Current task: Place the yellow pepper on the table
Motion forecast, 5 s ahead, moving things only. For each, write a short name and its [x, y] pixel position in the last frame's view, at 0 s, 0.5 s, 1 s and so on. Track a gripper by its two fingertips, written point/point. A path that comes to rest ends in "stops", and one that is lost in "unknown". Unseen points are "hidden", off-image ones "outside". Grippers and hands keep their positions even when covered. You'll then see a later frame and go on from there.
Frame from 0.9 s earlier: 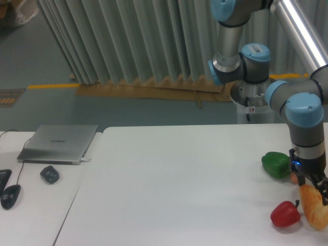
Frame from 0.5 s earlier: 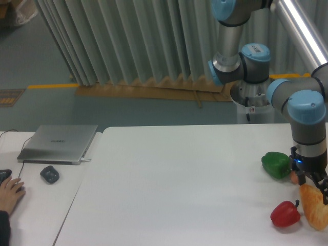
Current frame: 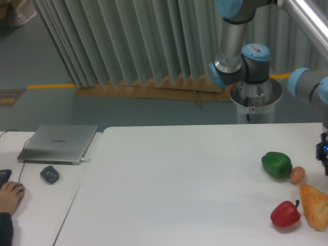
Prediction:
yellow bell pepper: hidden hidden hidden hidden hidden hidden hidden hidden [327, 157] [309, 169] [296, 177]
gripper: outside outside outside outside outside outside outside outside outside [308, 179]/[299, 168] [296, 184]/[288, 174]

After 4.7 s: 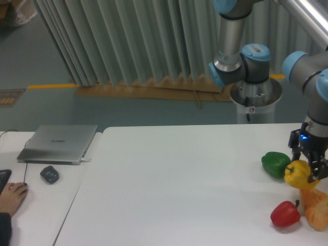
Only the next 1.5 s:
yellow bell pepper: [300, 175] [294, 179] [288, 182] [282, 186]
gripper: [301, 185]/[292, 174] [297, 184]/[289, 174] [296, 188]/[285, 175] [305, 189]/[287, 168]

